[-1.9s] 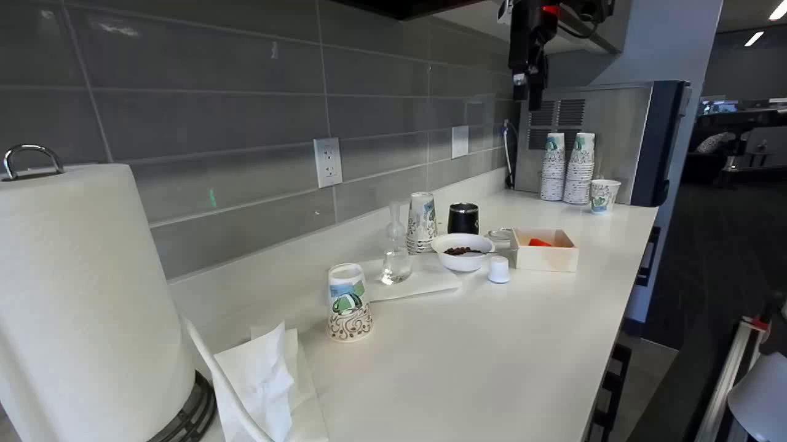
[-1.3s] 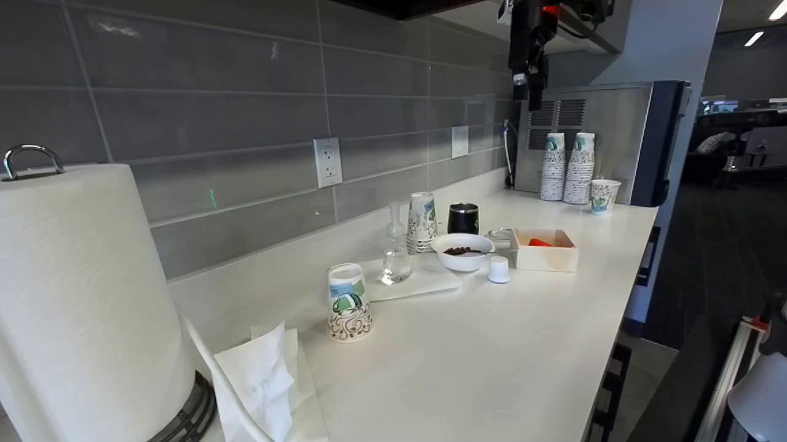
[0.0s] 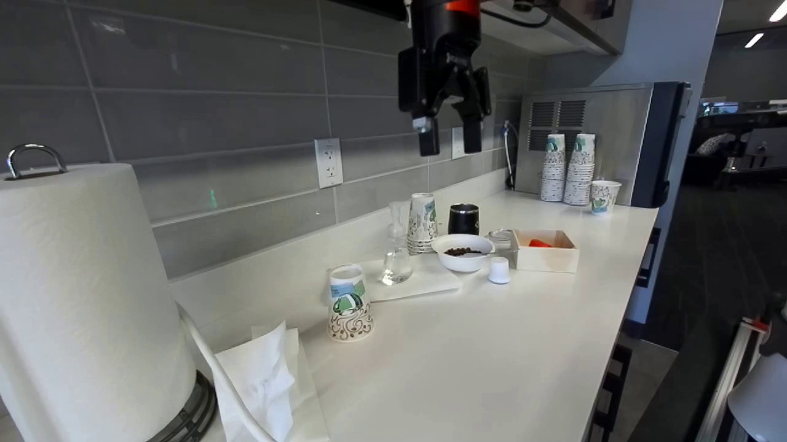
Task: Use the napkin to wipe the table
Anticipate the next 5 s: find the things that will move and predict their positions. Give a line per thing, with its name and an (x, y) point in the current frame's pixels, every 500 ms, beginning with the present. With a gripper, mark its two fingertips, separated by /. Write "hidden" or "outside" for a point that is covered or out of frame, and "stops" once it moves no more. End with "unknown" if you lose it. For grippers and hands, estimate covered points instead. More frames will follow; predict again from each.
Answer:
crumpled white napkin: (256, 384) (256, 384) (256, 384) (256, 385) (256, 386) (250, 393) (255, 389) (260, 364) (286, 363) (349, 393) (388, 395)
flat folded white napkin: (290, 393) (290, 393) (290, 393) (290, 393) (290, 393) (287, 394) (287, 390) (297, 383) (304, 381) stops
gripper: (472, 153)/(433, 156) (389, 230)/(328, 243) (349, 305)/(285, 338) (320, 329)/(257, 367) (307, 352)/(250, 389) (278, 371)/(256, 386) (263, 377)/(262, 377) (272, 342)/(272, 342) (288, 334)/(287, 334) (392, 377)/(391, 377) (444, 381)/(443, 381)

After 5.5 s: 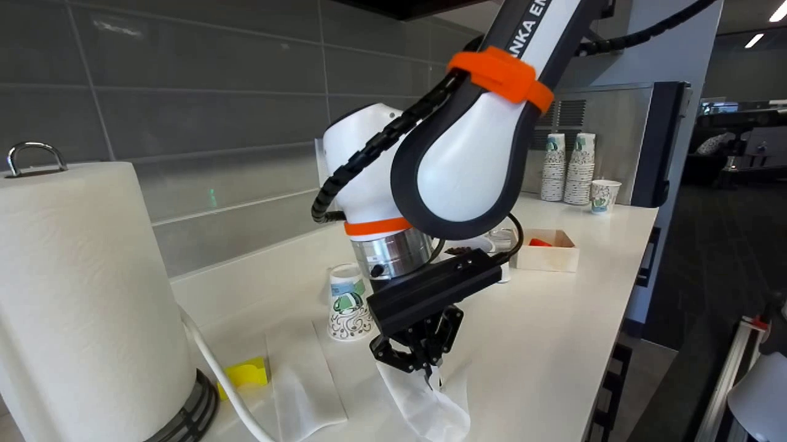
crumpled white napkin: (425, 398) (435, 378) (456, 356) (435, 366) (414, 375) (420, 369) (443, 351) (457, 335) (438, 331) (418, 328) (404, 353)
gripper: (434, 380)/(434, 380) (435, 370)/(435, 371) (457, 349)/(456, 349) (453, 377)/(452, 377) (425, 383)/(424, 383) (416, 356)/(416, 356) (445, 352)/(445, 352) (470, 331)/(469, 332) (453, 311)/(453, 311) (426, 320)/(426, 320) (411, 346)/(410, 346)

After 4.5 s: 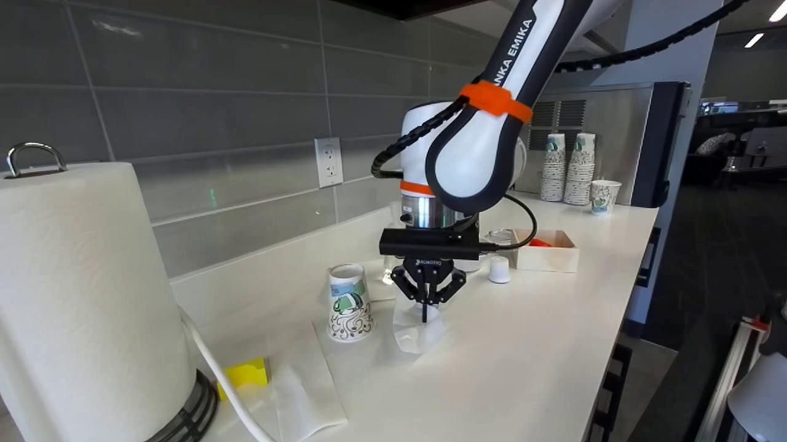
crumpled white napkin: (419, 327) (403, 352) (418, 354) (444, 331) (448, 330) (437, 350) (461, 348) (486, 344) (486, 360) (467, 391) (467, 382)
gripper: (428, 319)/(428, 319) (411, 344)/(411, 344) (426, 353)/(426, 353) (458, 324)/(457, 324) (461, 326)/(460, 326) (432, 357)/(431, 357) (452, 359)/(451, 360) (493, 339)/(493, 339) (493, 354)/(493, 354) (467, 380)/(467, 380) (488, 398)/(488, 399)

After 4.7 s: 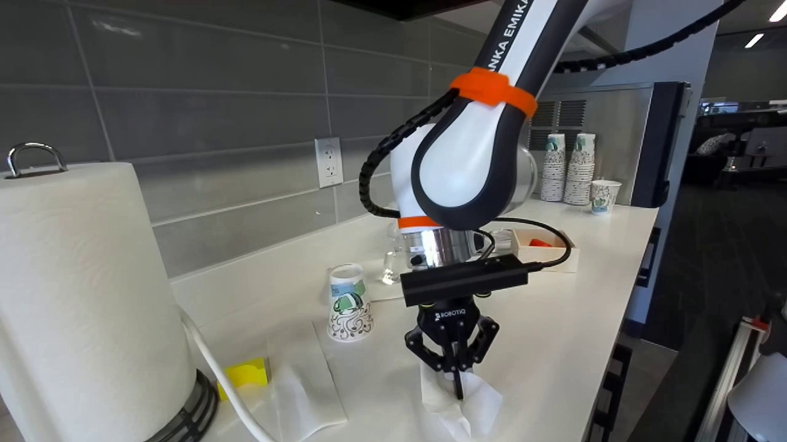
crumpled white napkin: (460, 401) (470, 373) (480, 344) (485, 323) (481, 318) (476, 312) (522, 326) (529, 320) (491, 294) (487, 287) (495, 288)
gripper: (463, 391)/(462, 391) (505, 391)/(505, 391) (514, 345)/(513, 345) (489, 317)/(489, 317) (477, 306)/(477, 306) (483, 314)/(482, 314) (534, 330)/(533, 330) (541, 324)/(540, 324) (500, 289)/(500, 289) (494, 282)/(494, 282) (518, 295)/(518, 295)

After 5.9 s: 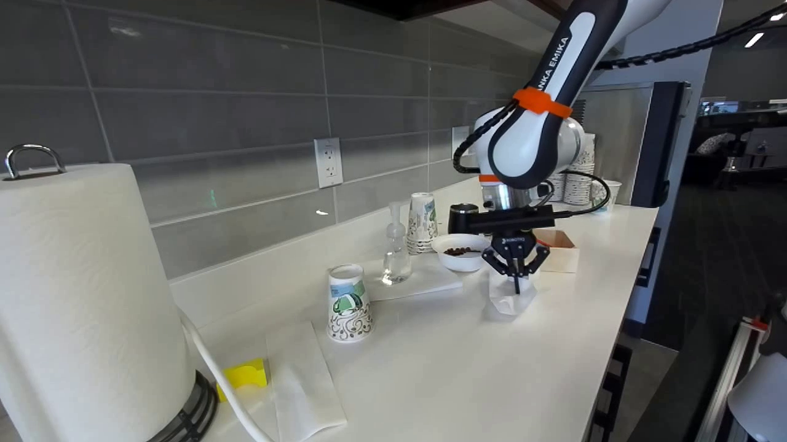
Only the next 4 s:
crumpled white napkin: (512, 292) (458, 262) (422, 230) (391, 216) (352, 237) (340, 243) (352, 236) (354, 243) (358, 249)
gripper: (520, 290)/(519, 290) (460, 260)/(459, 260) (427, 223)/(427, 223) (396, 210)/(395, 210) (360, 229)/(359, 229) (346, 237)/(346, 237) (362, 228)/(362, 228) (361, 236)/(361, 236) (375, 244)/(374, 244)

